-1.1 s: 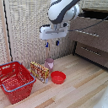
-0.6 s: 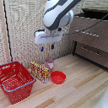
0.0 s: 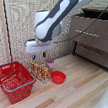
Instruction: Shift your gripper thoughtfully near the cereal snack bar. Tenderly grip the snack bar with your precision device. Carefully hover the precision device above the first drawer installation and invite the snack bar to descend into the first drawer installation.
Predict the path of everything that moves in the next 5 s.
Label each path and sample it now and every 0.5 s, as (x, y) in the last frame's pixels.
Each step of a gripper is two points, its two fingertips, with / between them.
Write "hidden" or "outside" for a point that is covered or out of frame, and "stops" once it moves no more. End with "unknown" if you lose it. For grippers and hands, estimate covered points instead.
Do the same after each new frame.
yellow cereal snack box: (39, 72) (39, 72) (39, 72) (40, 73) (40, 74) (40, 72) (41, 62) (43, 48) (48, 31) hidden hidden
gripper: (44, 56)/(35, 58) (40, 64)/(30, 66) (37, 66)/(29, 69) (38, 68)/(30, 72) (39, 68)/(35, 69) (38, 66)/(35, 67) (39, 56)/(36, 57) (41, 43)/(38, 44) (46, 28)/(42, 29) (51, 11)/(47, 11) outside

